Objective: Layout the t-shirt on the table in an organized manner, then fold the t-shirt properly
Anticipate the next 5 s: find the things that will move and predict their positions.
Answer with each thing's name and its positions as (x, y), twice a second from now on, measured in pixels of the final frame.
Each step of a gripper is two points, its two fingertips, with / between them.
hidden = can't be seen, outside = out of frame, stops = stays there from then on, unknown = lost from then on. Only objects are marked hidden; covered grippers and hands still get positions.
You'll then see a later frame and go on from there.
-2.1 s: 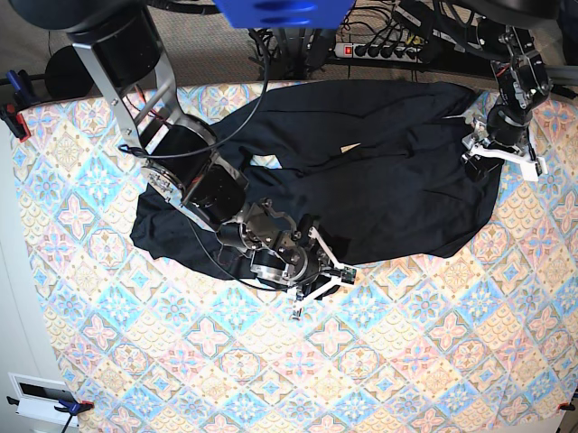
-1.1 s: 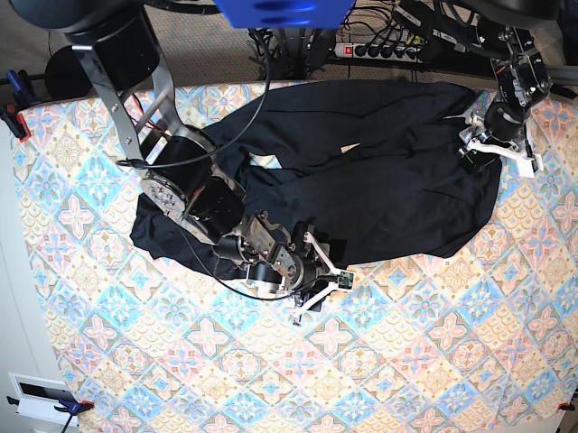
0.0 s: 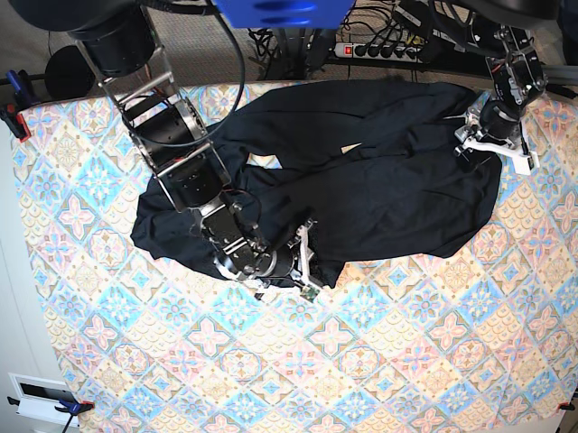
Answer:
black long-sleeved shirt: (332, 181) (332, 181) (330, 181) (325, 186) (320, 191) (316, 195) (317, 193) stops
robot's left gripper: (479, 155)/(463, 166) (478, 152)/(462, 163) (478, 149)/(462, 160) (478, 149)/(462, 160) (477, 143)/(461, 154) stops
robot's right gripper: (305, 242)/(299, 250) (307, 248)/(307, 248) (296, 271)/(295, 271) (309, 298)/(309, 298) (275, 367)/(274, 368) (212, 378)/(211, 378) (260, 416)/(248, 419) (309, 257)/(296, 267) (292, 277)/(278, 287) (275, 254)/(275, 254) (298, 214)/(297, 216)

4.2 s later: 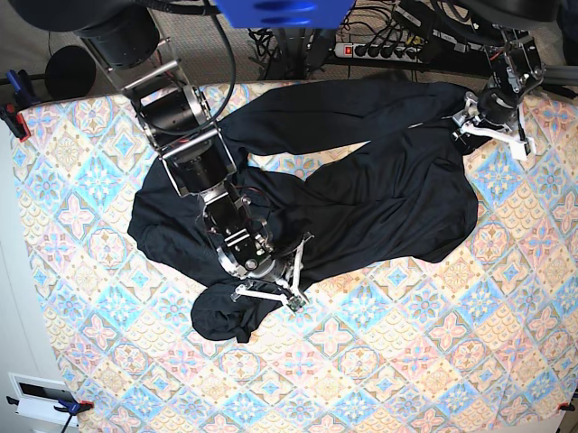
robot's right gripper: (288, 270)/(280, 276) (284, 234)/(284, 234) (304, 225)/(298, 238) (304, 269)/(290, 280) (304, 246)/(291, 256) (302, 288)/(287, 297) (300, 278)/(286, 287) (298, 268)/(284, 277) (292, 270)/(291, 271) (307, 317)/(306, 318) (379, 305)/(372, 310)

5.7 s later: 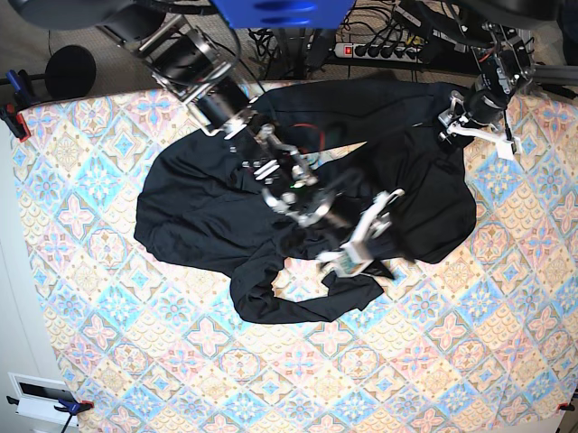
robot's left gripper: (459, 137)/(444, 148) (461, 142)/(446, 153) (450, 156)/(450, 157) (461, 184)/(460, 184) (476, 177)/(454, 183) (446, 193)/(419, 192) (458, 195)/(458, 195) (442, 180)/(415, 175) (447, 178)/(427, 174) (460, 175)/(435, 169) (449, 177)/(442, 175)
robot's right gripper: (408, 258)/(392, 271) (304, 308)/(284, 318) (201, 300)/(201, 300) (161, 248)/(161, 248) (159, 232)/(159, 232) (159, 233)/(159, 233) (159, 233)/(159, 233) (160, 232)/(160, 232) (160, 231)/(160, 231) (162, 231)/(162, 231) (167, 230)/(167, 230)

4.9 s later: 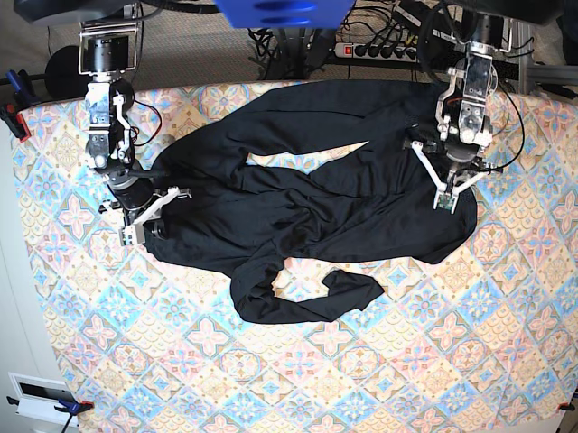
robot's left gripper: (455, 177)/(441, 173) (465, 196)/(463, 195) (484, 269)/(483, 270) (487, 293)/(486, 294) (463, 338)/(462, 339) (478, 302)/(460, 315) (535, 292)/(517, 313) (504, 219)/(499, 223) (502, 199)/(495, 204) stops
robot's right gripper: (167, 230)/(167, 230) (167, 227)/(167, 227) (168, 226)/(168, 226) (171, 221)/(171, 221) (174, 221)/(174, 221) (174, 221)/(174, 221) (190, 272)/(187, 272) (258, 266)/(257, 267) (256, 280)/(240, 286) (238, 297)/(222, 302) (262, 286)/(246, 290)

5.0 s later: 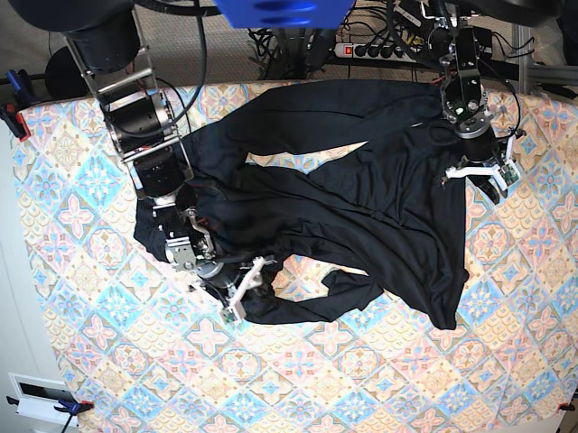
black long-sleeved shirt: (322, 196) (321, 200) (320, 204) stops
robot's left gripper: (502, 195)/(495, 199) (501, 192)/(494, 197) (506, 185)/(499, 190) (503, 172)/(497, 176) (479, 188)/(478, 188) (447, 254)/(446, 255) (448, 280)/(447, 280) (451, 281)/(450, 281) (451, 279)/(450, 280) (449, 283)/(448, 284) (471, 256)/(470, 257)
robot's right gripper: (262, 286)/(246, 290) (264, 309)/(261, 310) (225, 361)/(222, 363) (255, 376)/(233, 389) (192, 296)/(192, 296) (176, 331)/(176, 331) (244, 292)/(244, 292) (233, 287)/(233, 287) (220, 290)/(220, 290) stops

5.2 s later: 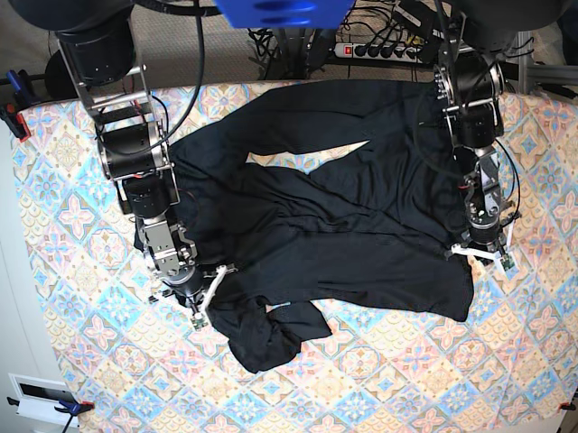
black long-sleeved shirt: (322, 209) (320, 210) (319, 211) (319, 211) (319, 211) (319, 211) (318, 212) (311, 215) (305, 217) stops
robot's left gripper: (490, 242)/(488, 243) (494, 223)/(492, 224) (484, 213)/(482, 214) (483, 211)/(481, 212) (482, 209)/(481, 210) (481, 208)/(479, 209) (481, 208)/(479, 209) (482, 204)/(480, 205) (478, 196)/(475, 197) (467, 187)/(455, 197) (470, 172)/(456, 182)
robot's right gripper: (207, 297)/(207, 297) (187, 348)/(182, 349) (207, 310)/(207, 310) (193, 297)/(193, 297) (205, 306)/(205, 306) (228, 271)/(228, 271) (240, 275)/(240, 275) (196, 295)/(190, 296) (205, 305)/(198, 307) (201, 319)/(184, 320) (118, 291)/(103, 280)

